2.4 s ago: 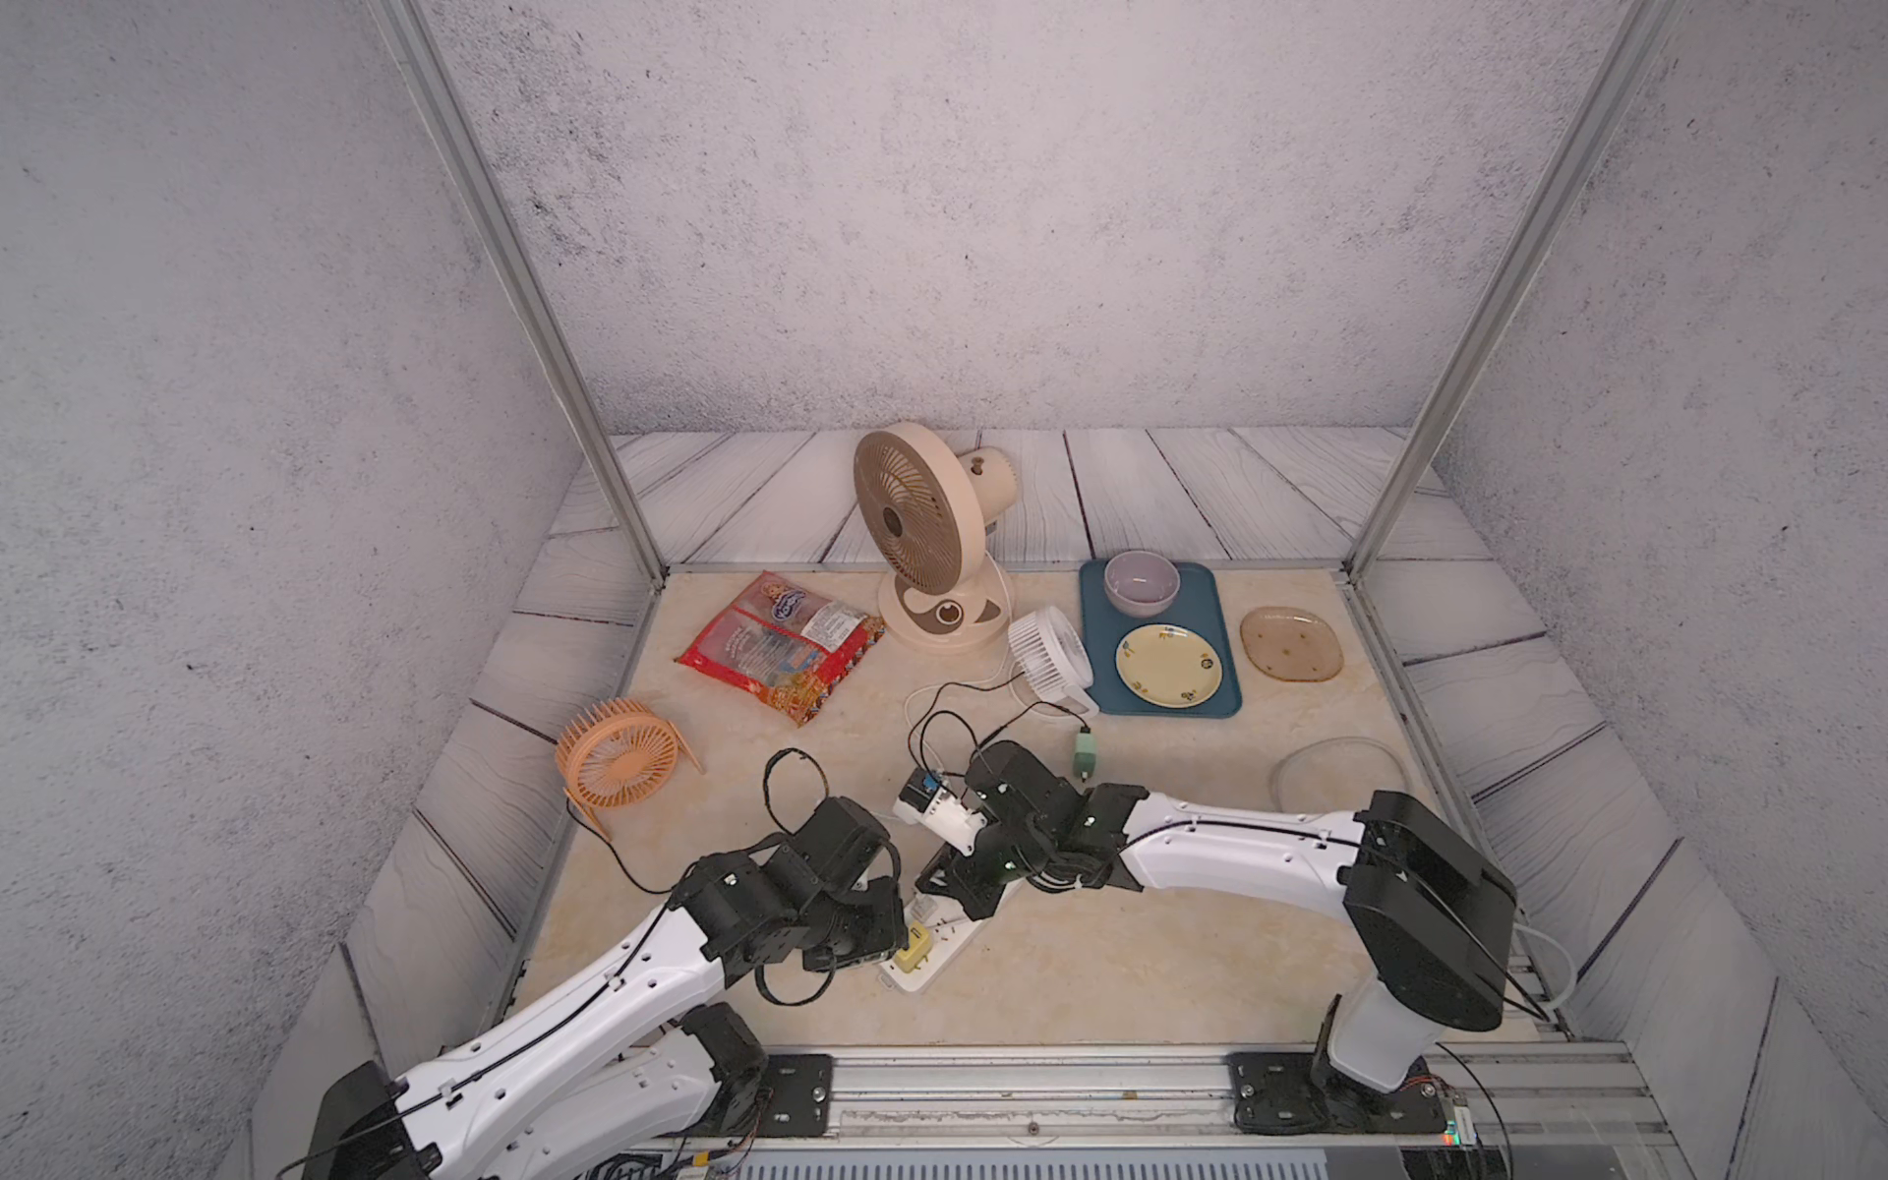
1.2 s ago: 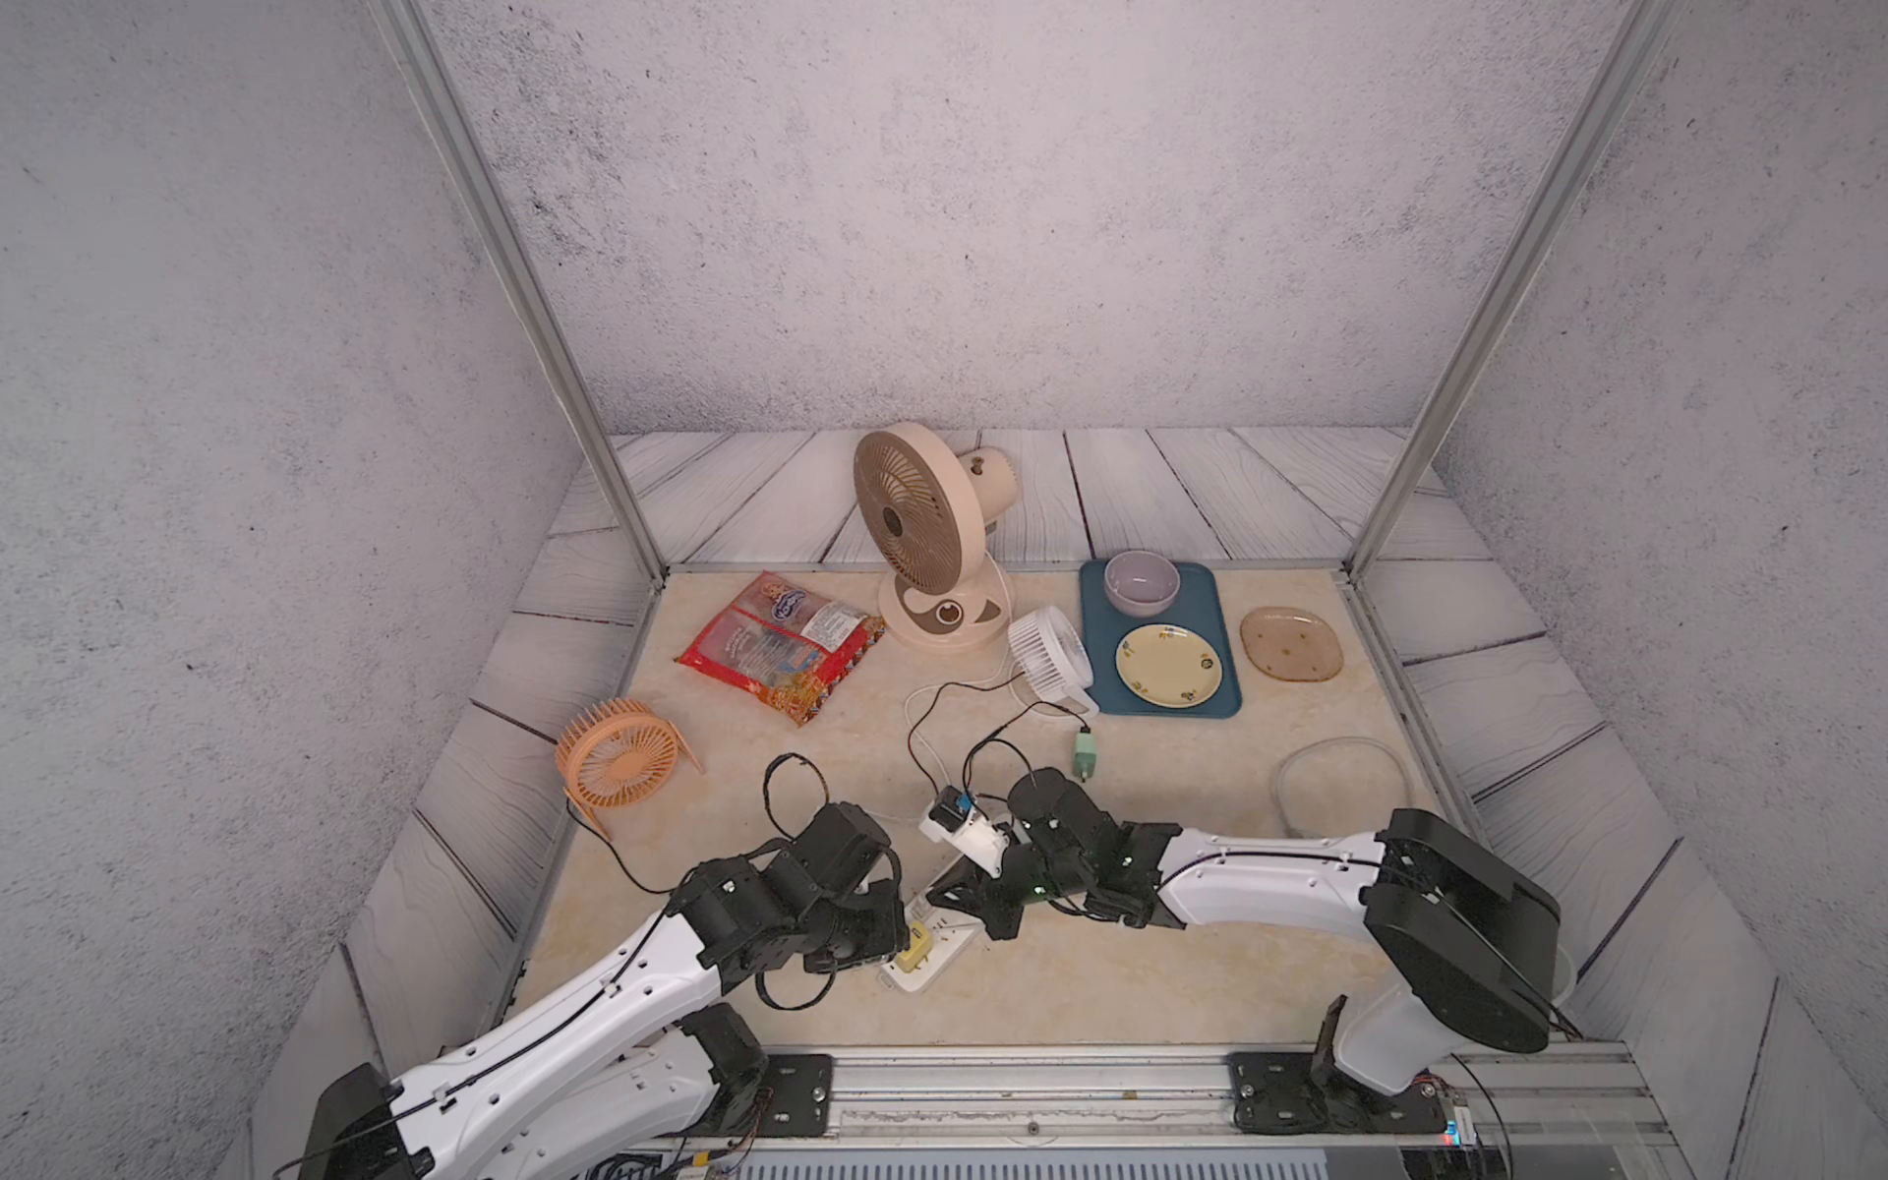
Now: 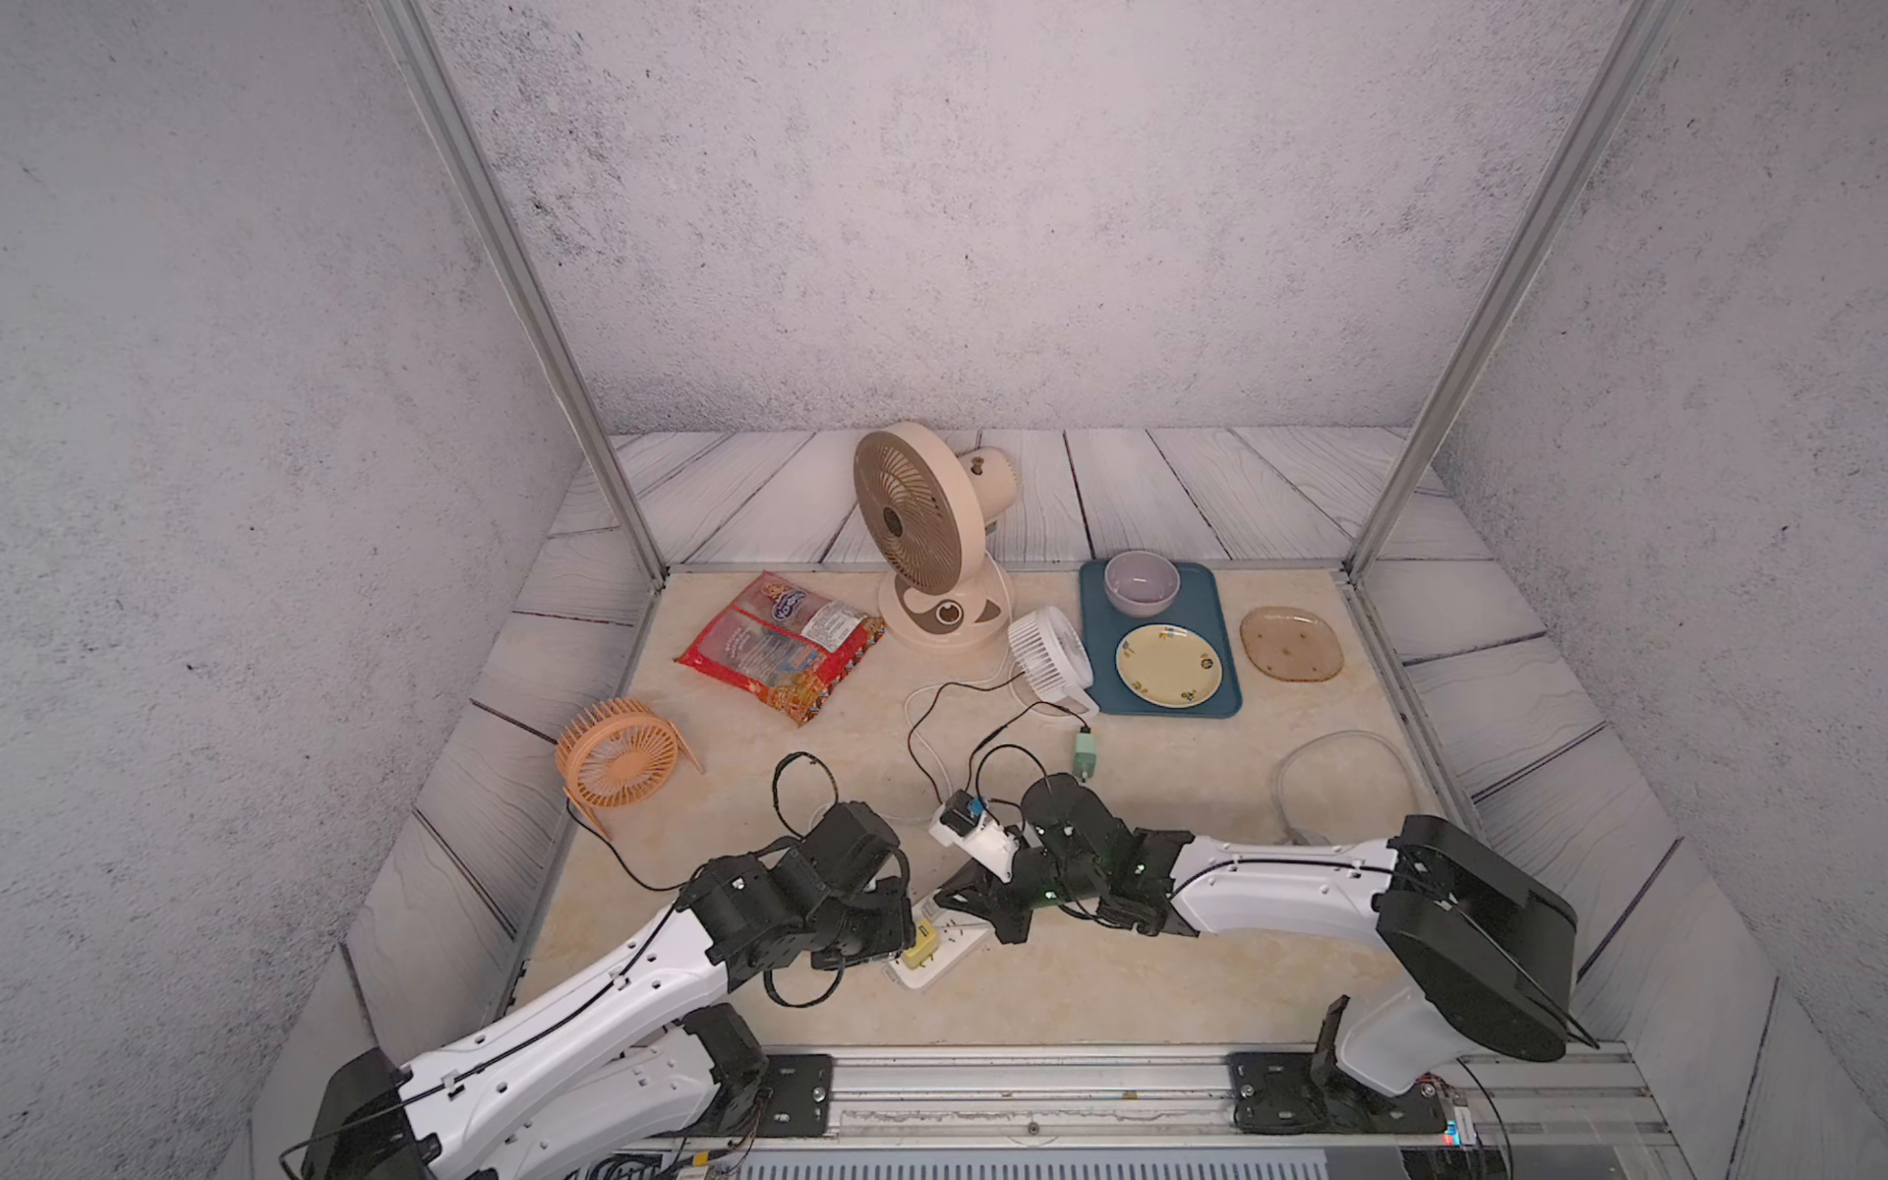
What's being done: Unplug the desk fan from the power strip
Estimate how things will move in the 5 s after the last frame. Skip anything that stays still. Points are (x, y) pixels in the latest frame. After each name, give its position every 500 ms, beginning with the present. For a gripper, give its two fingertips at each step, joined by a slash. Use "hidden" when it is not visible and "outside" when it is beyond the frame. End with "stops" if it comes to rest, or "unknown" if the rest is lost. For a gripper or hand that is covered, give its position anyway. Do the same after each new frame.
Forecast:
yellow plug adapter: (920, 944) (922, 944) (924, 944) (925, 943) (926, 942) (926, 941) (926, 939) (926, 938) (918, 917) (909, 896) (903, 876)
robot's left gripper: (906, 937)/(910, 936) (906, 938)/(910, 937) (908, 936)/(912, 935) (910, 935)/(915, 934) (910, 933)/(914, 932) (909, 932)/(913, 932) (908, 930)/(912, 929) (904, 926)/(908, 925) (867, 930)/(906, 925) (832, 912)/(881, 901) (799, 910)/(838, 888)
robot's right gripper: (935, 901)/(936, 899) (939, 906)/(940, 903) (940, 900)/(941, 897) (945, 891)/(946, 888) (930, 900)/(930, 845) (958, 919)/(950, 879) (950, 915)/(945, 881) (949, 915)/(945, 892) (944, 915)/(940, 893) (933, 906)/(932, 899) (936, 843)/(937, 837)

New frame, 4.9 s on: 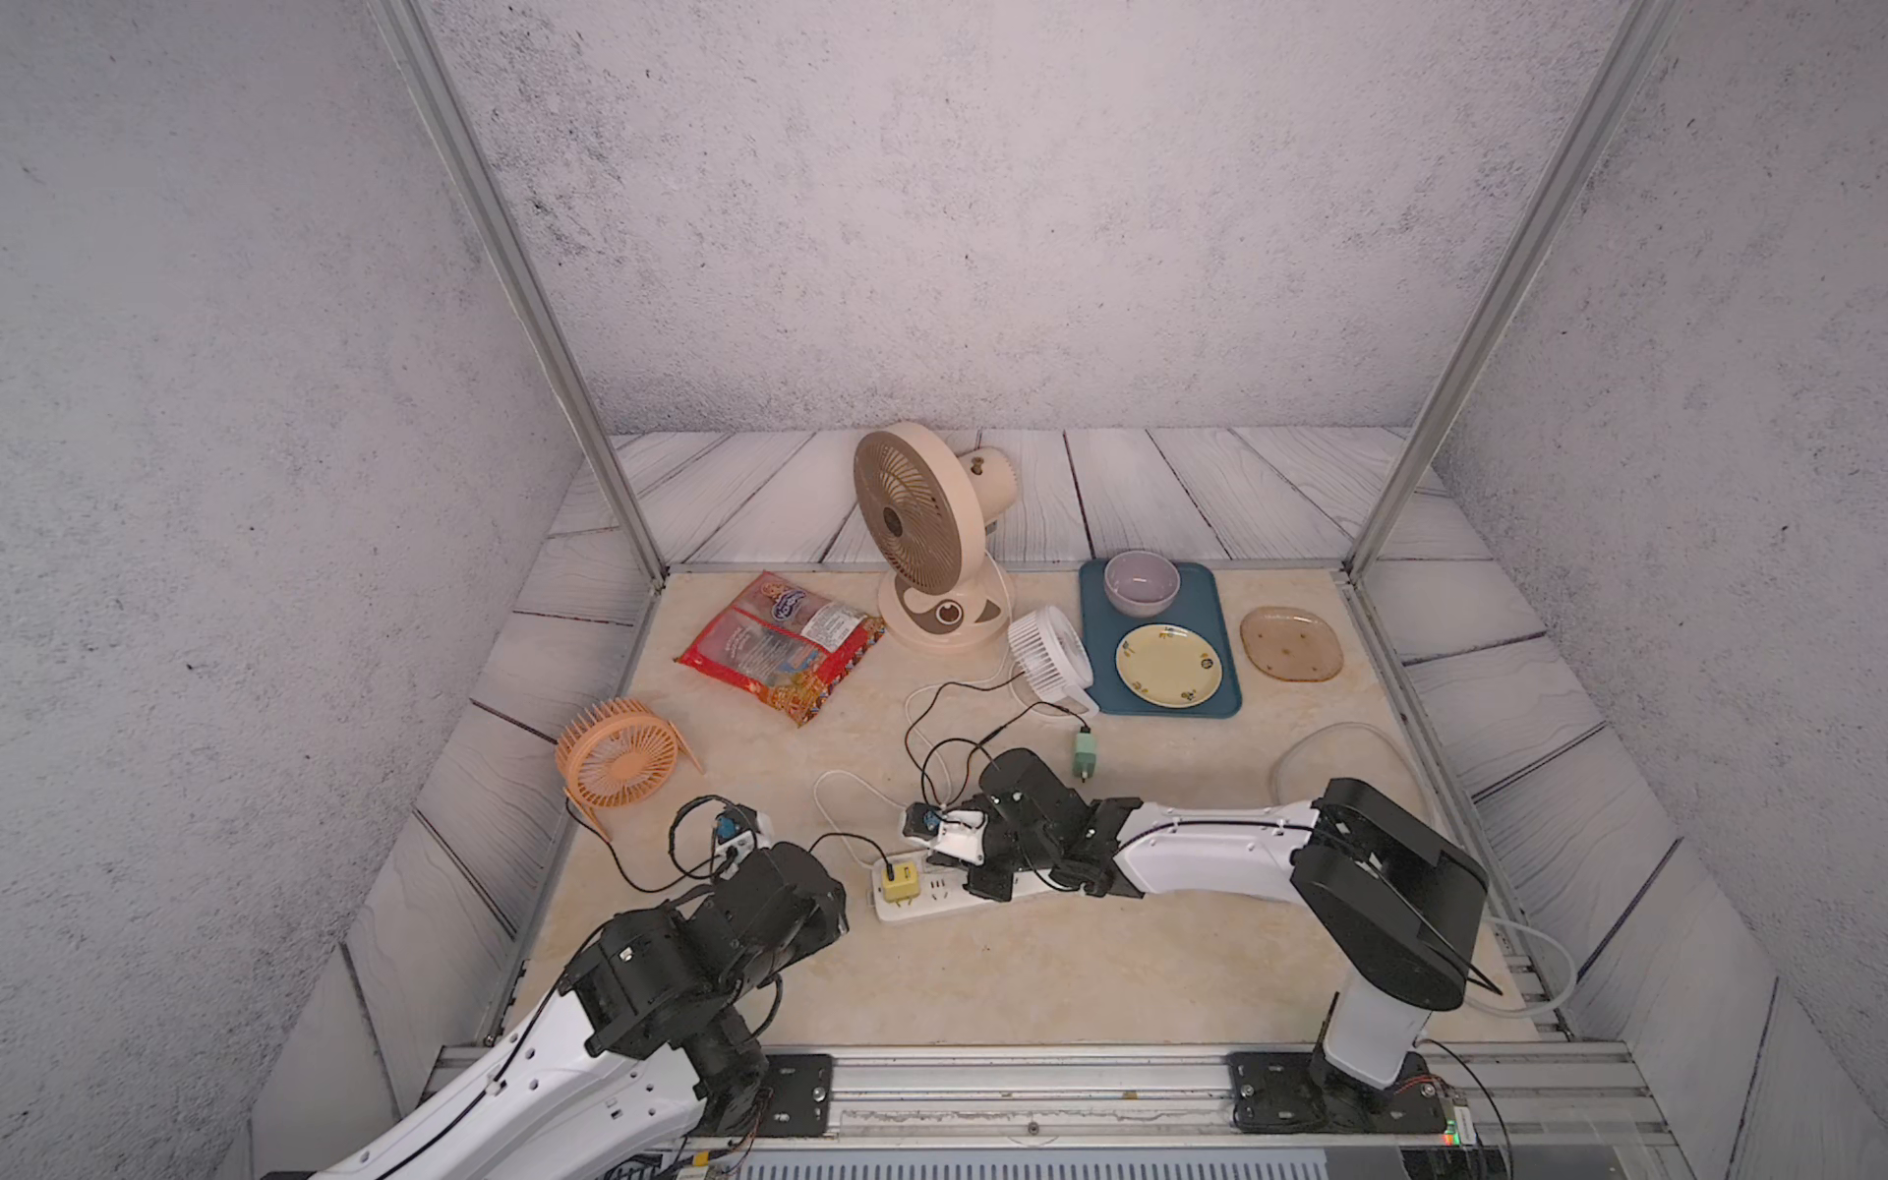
yellow plug adapter: (903, 879) (903, 863) (903, 847) (900, 846) (896, 855) (893, 864) (891, 866) (896, 863) (894, 867) (887, 860) (880, 844)
robot's left gripper: (798, 912)/(840, 890) (829, 910)/(851, 884) (869, 910)/(880, 884) (888, 894)/(895, 874) (889, 901)/(894, 881) (885, 908)/(887, 897) (885, 912)/(887, 899) (892, 908)/(893, 901) (898, 910)/(899, 906) (865, 947)/(866, 941) (850, 937)/(860, 901)

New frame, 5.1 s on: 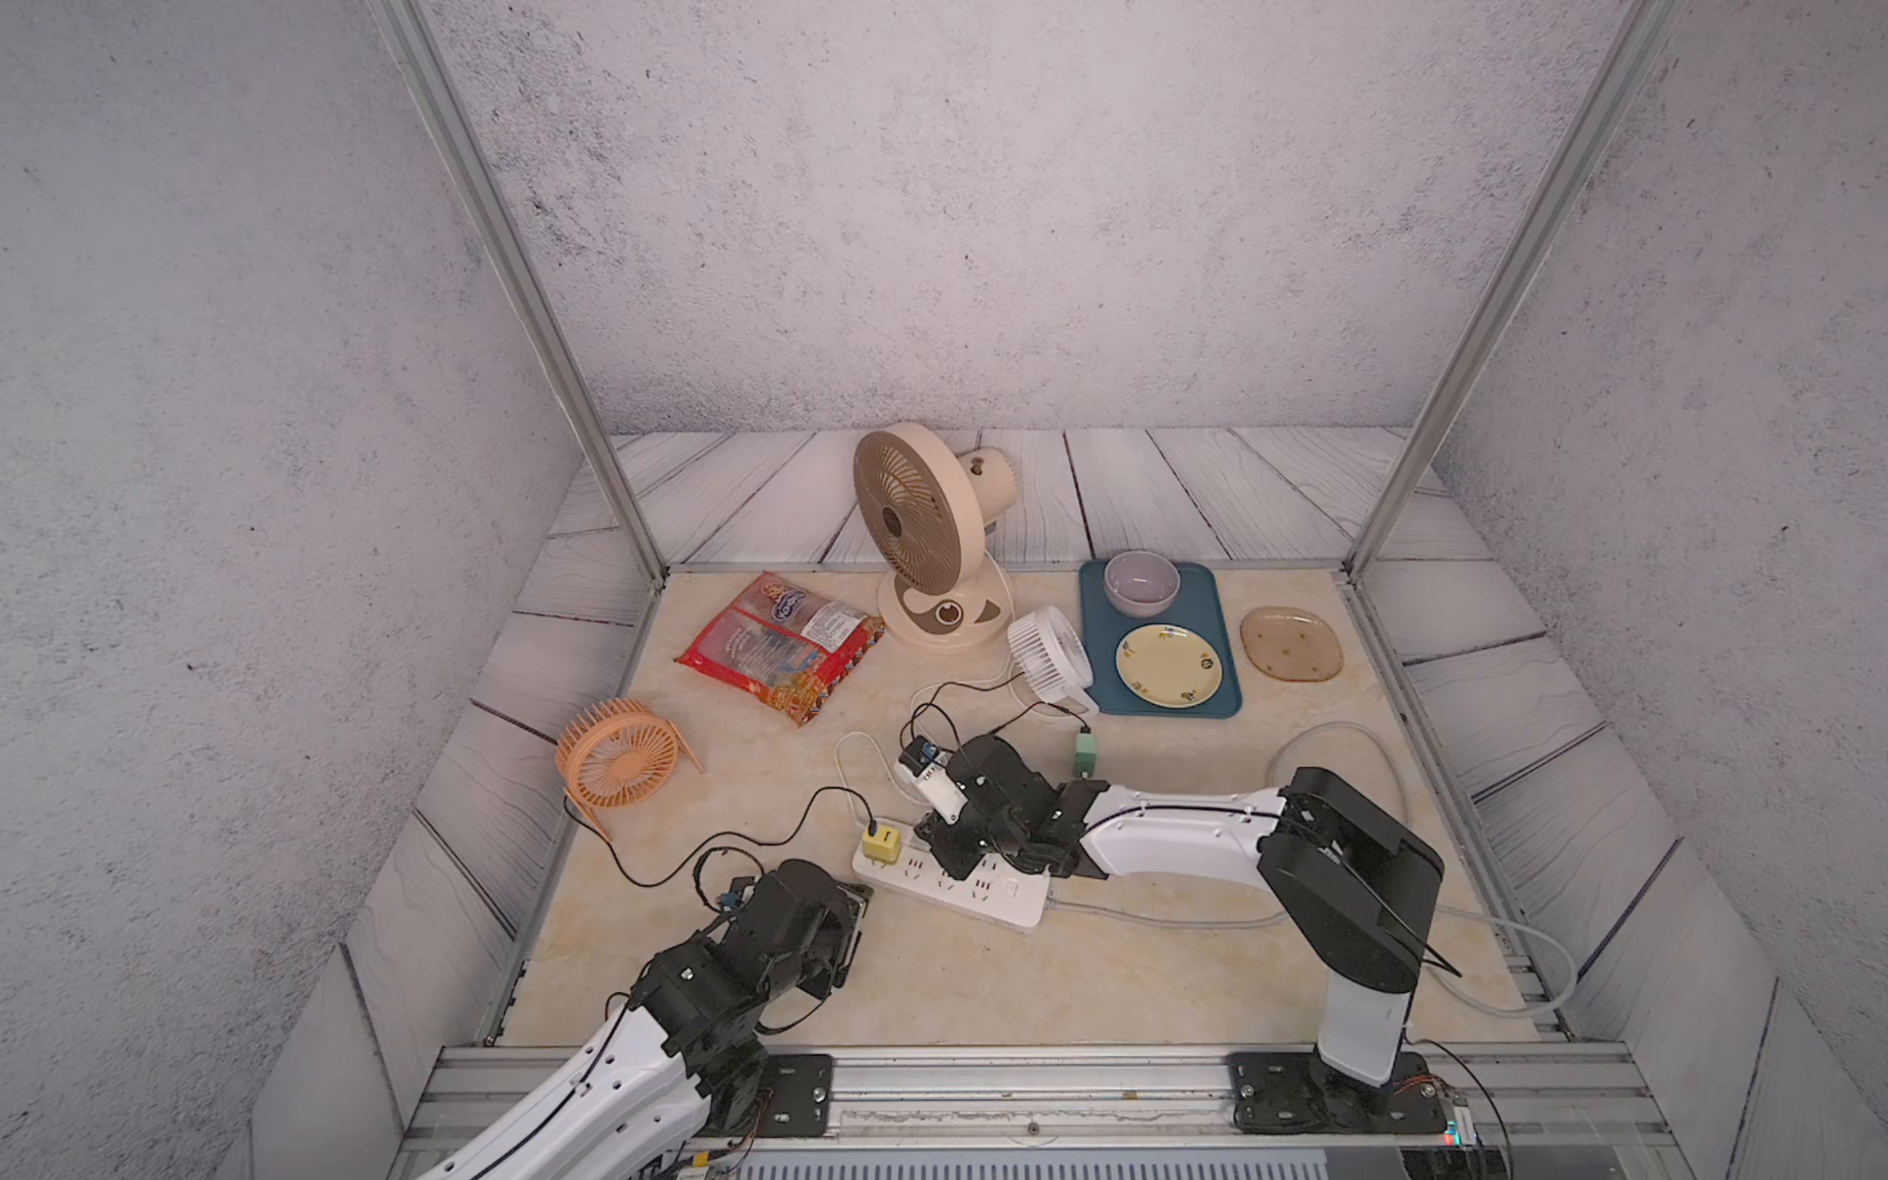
robot's left gripper: (856, 931)/(868, 890) (890, 916)/(904, 872) (903, 912)/(914, 871) (904, 920)/(912, 885) (918, 920)/(926, 887) stops
robot's right gripper: (918, 832)/(922, 827) (918, 832)/(921, 828) (915, 836)/(919, 832) (914, 840)/(918, 835) (920, 844)/(923, 839) (927, 847)/(929, 842) (930, 849)/(933, 844) (936, 852)/(938, 847) (934, 850)/(937, 844) (920, 790)/(923, 785) (964, 645)/(969, 642)

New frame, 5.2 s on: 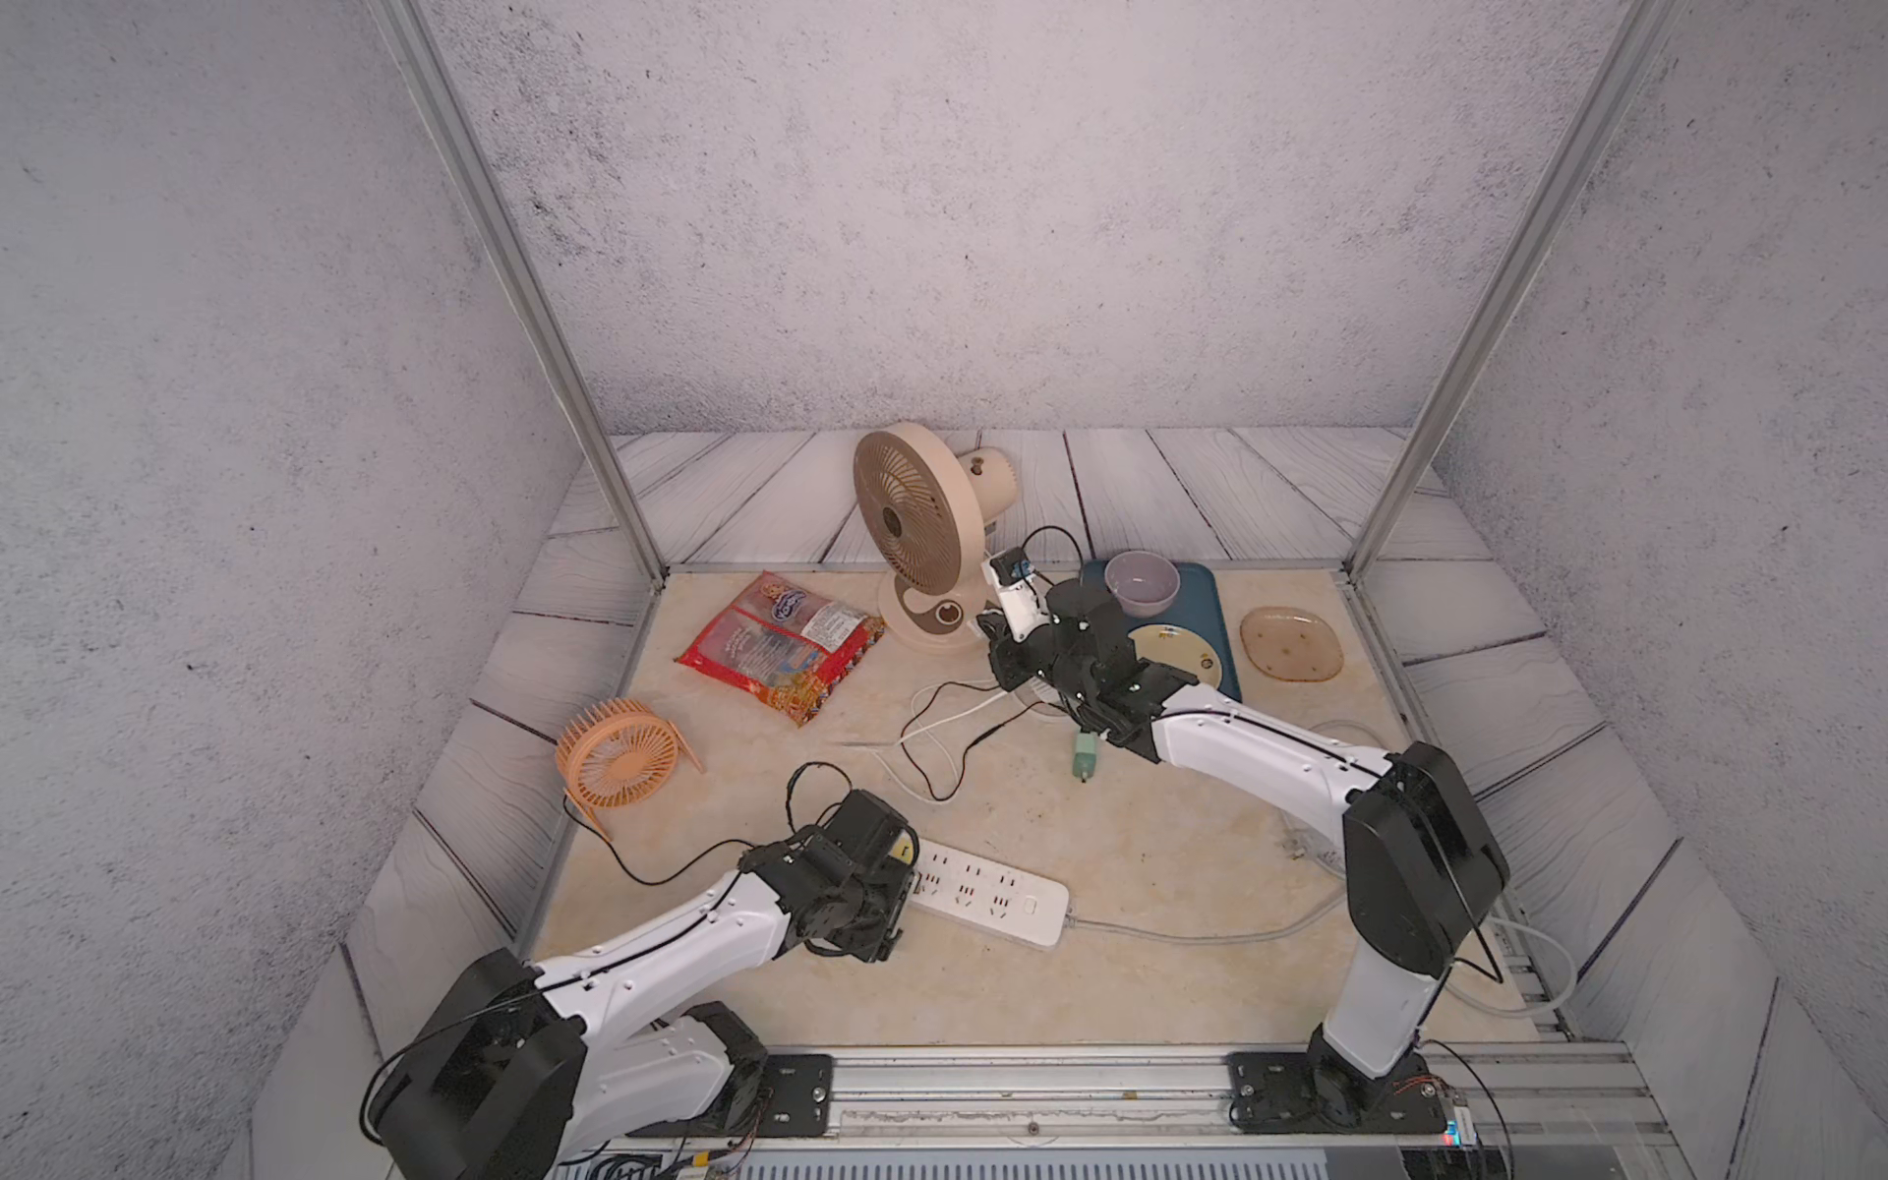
yellow plug adapter: (897, 853) (897, 854) (897, 855) (897, 855) (897, 855) (897, 855) (897, 856) (894, 860) (882, 867) (870, 872) (865, 873)
robot's left gripper: (899, 928)/(916, 888) (833, 896)/(858, 856) (768, 857)/(798, 816) (784, 886)/(811, 842) (808, 918)/(826, 875) (807, 926)/(815, 887) (814, 941)/(821, 900) (822, 938)/(833, 898) (832, 938)/(839, 902) (843, 942)/(849, 905) (854, 941)/(859, 905)
robot's right gripper: (979, 620)/(984, 617) (959, 635)/(963, 632) (917, 668)/(923, 663) (892, 681)/(934, 645) (923, 793)/(958, 748) (909, 897)/(941, 847) (897, 871)/(918, 841) (894, 879)/(909, 854) (885, 884)/(894, 866) (874, 890)/(882, 872) (869, 890)/(878, 872)

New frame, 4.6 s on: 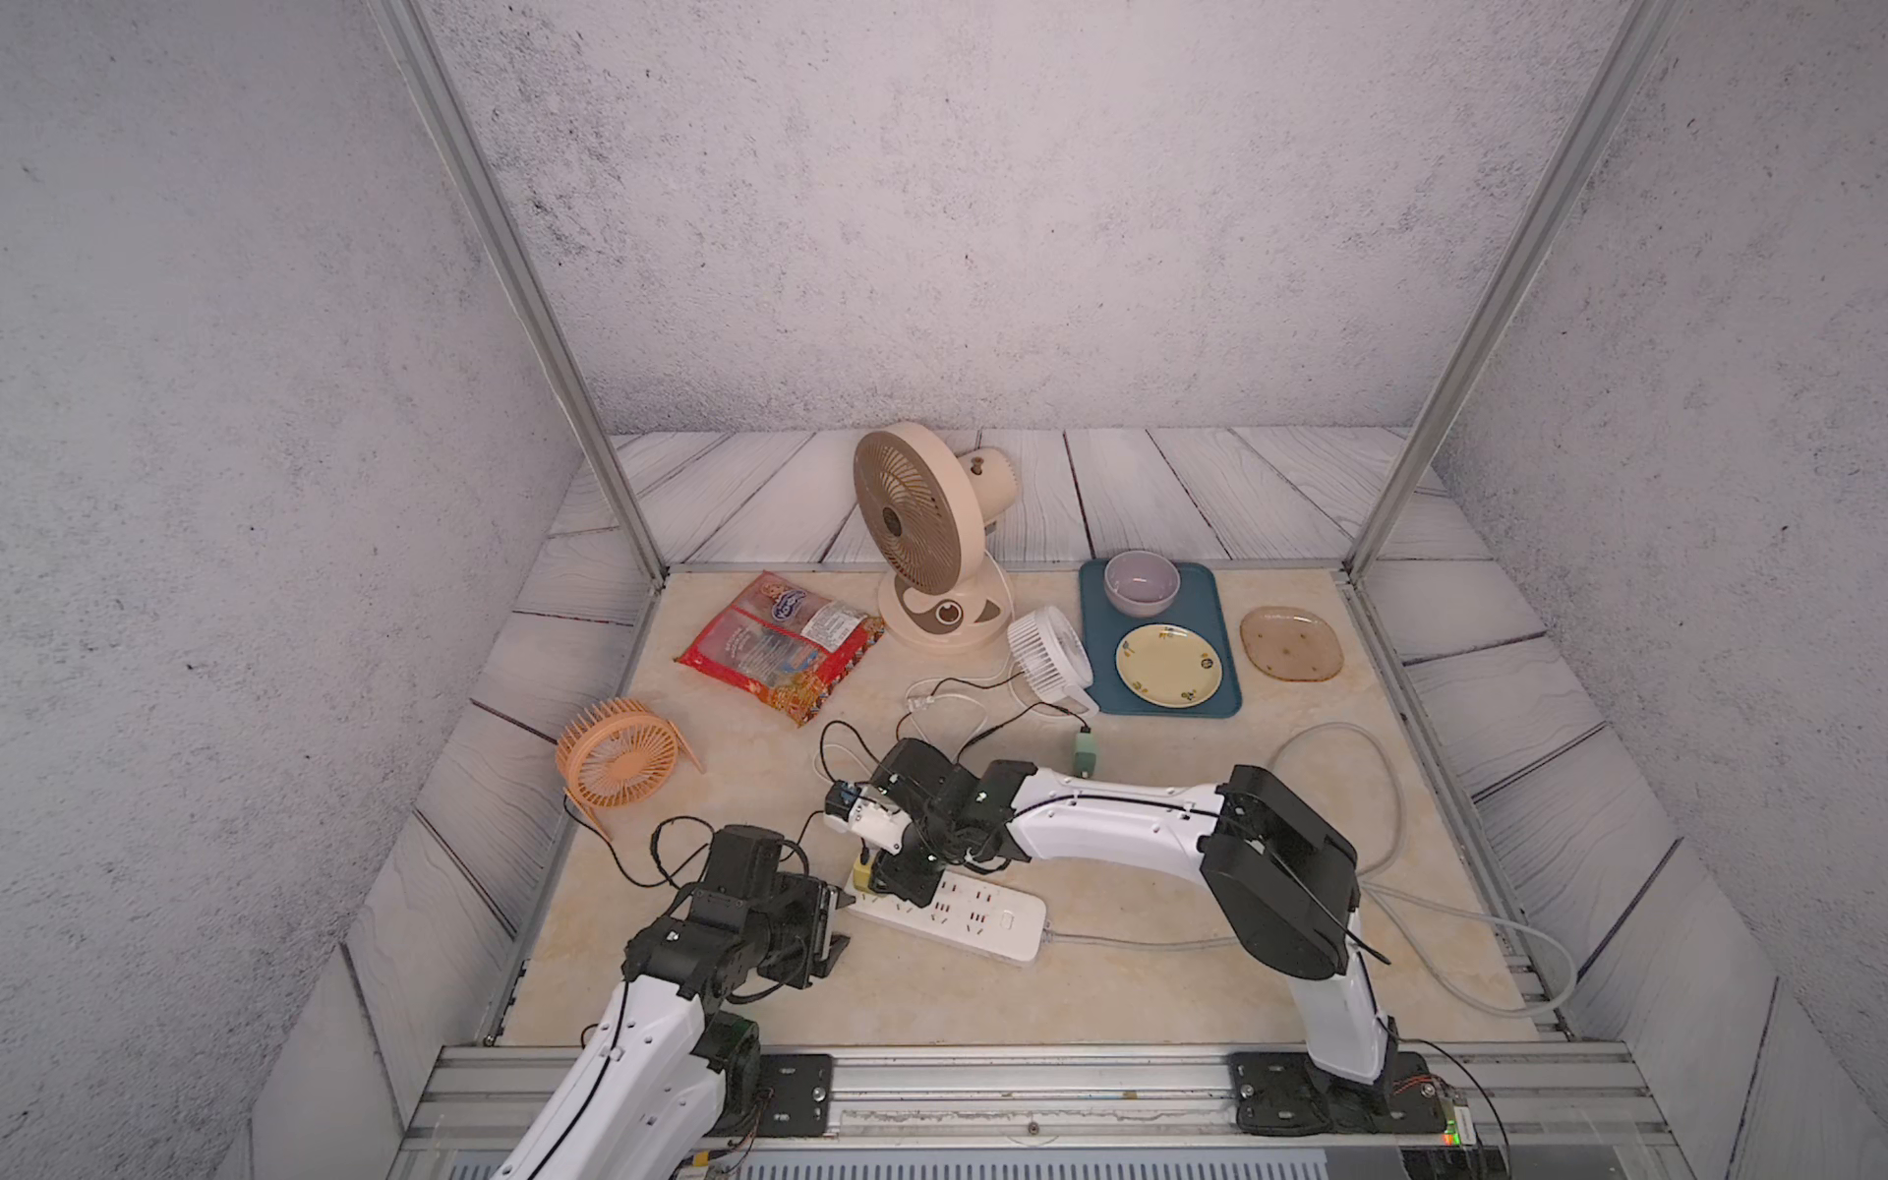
yellow plug adapter: (867, 873) (864, 873) (867, 873) (869, 874) (870, 876) (873, 876) (871, 876) (863, 860) (850, 834) (838, 808) (823, 812)
robot's left gripper: (846, 937)/(852, 899) (856, 933)/(860, 906) (859, 939)/(862, 906) (863, 941)/(866, 908) (864, 941)/(866, 911) (865, 941)/(867, 911) (866, 942)/(868, 912) (866, 943)/(868, 913) (868, 944)/(869, 914) (867, 941)/(868, 913) (777, 865)/(791, 829)
robot's right gripper: (873, 890)/(882, 872) (868, 891)/(877, 873) (868, 896)/(876, 877) (870, 898)/(877, 878) (870, 899)/(877, 879) (871, 897)/(879, 878) (873, 892)/(882, 873) (874, 892)/(883, 873) (872, 892)/(880, 873) (834, 824)/(845, 806) (826, 777)/(839, 765)

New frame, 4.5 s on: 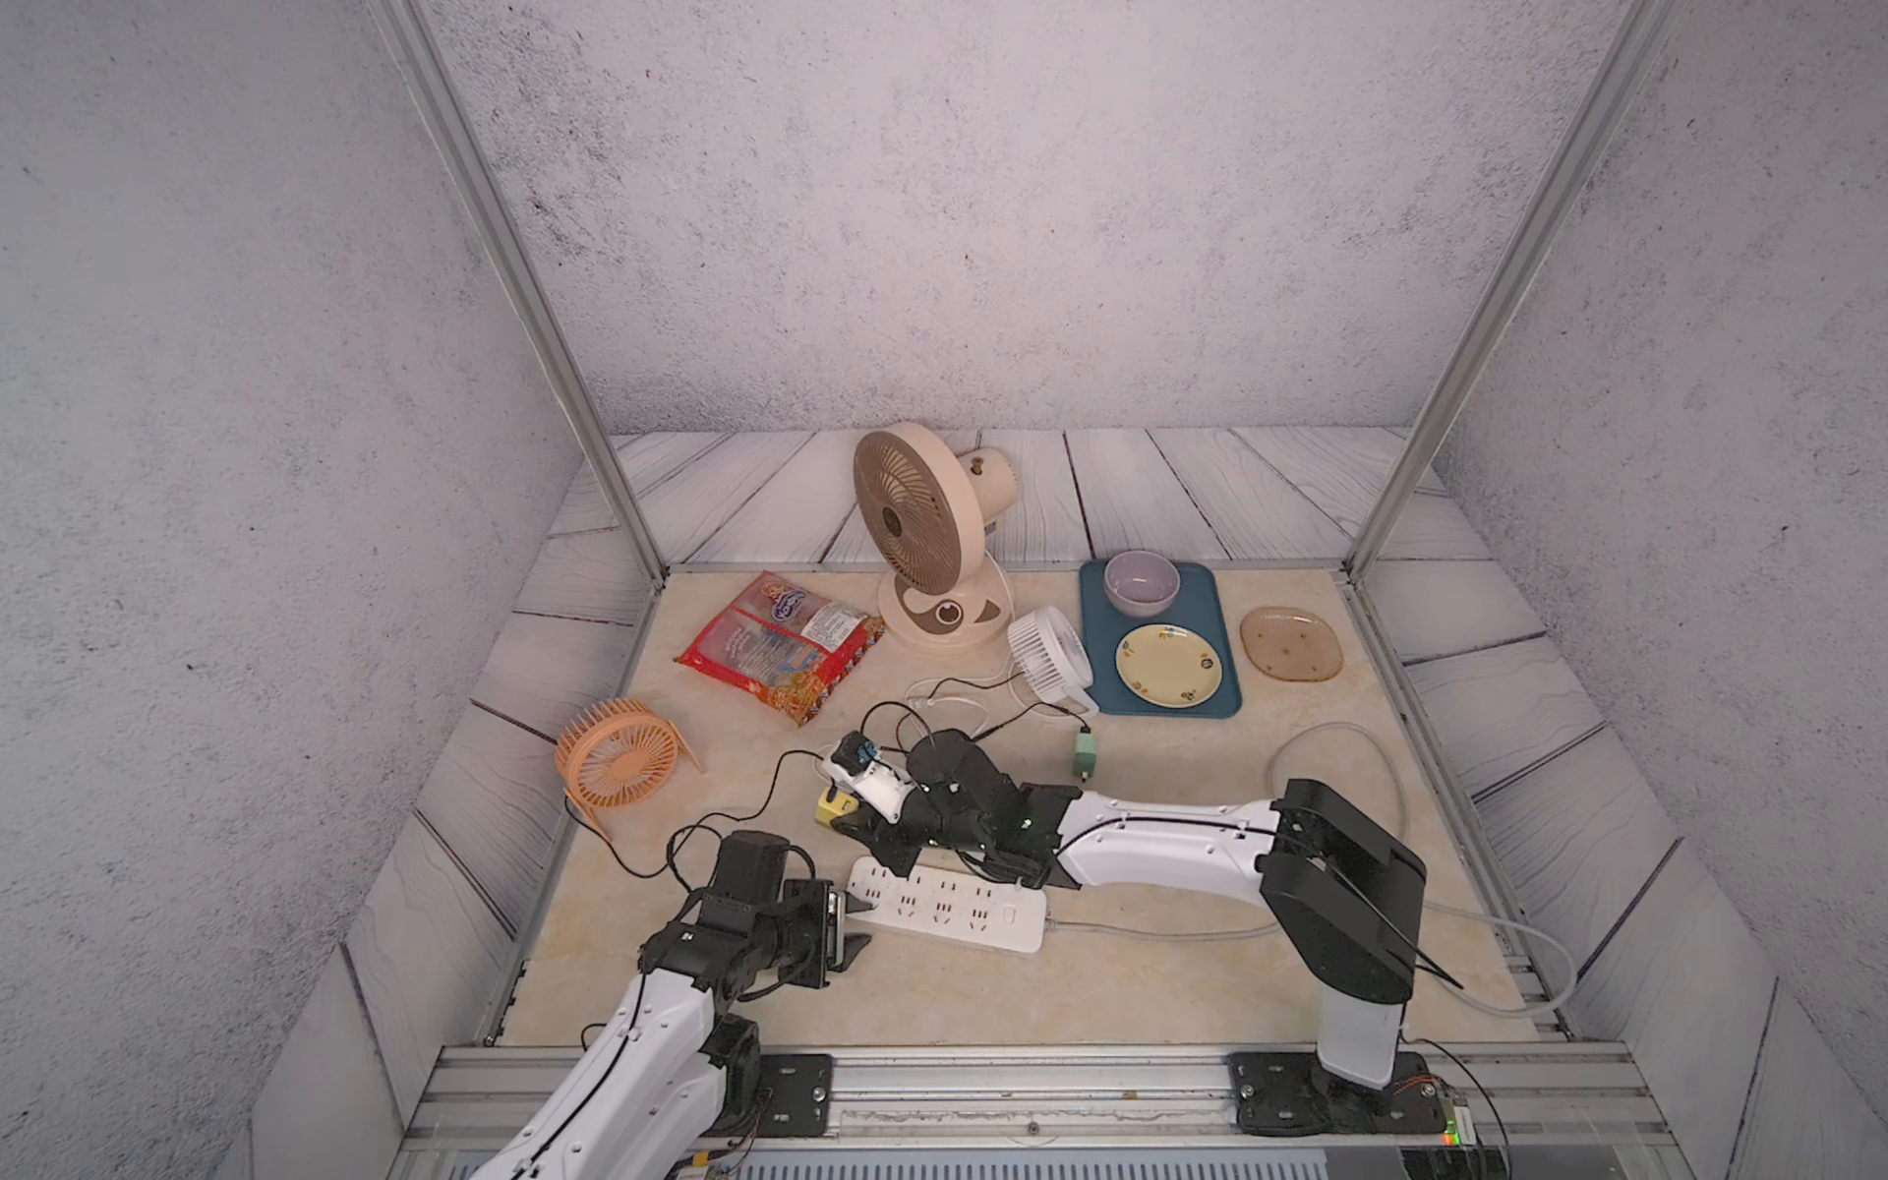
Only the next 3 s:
yellow plug adapter: (838, 808) (823, 812) (808, 816) stops
robot's left gripper: (867, 941)/(868, 913) (777, 865)/(791, 829) (718, 838)/(746, 803) (719, 867)/(752, 824) (687, 820)/(724, 775) (649, 783)/(693, 738) (658, 744)/(721, 714)
robot's right gripper: (834, 824)/(845, 806) (826, 777)/(839, 765) (811, 829)/(822, 822) (808, 823)/(850, 797) (1022, 725)/(1081, 703) (1250, 731)/(1329, 745) (1242, 727)/(1315, 737)

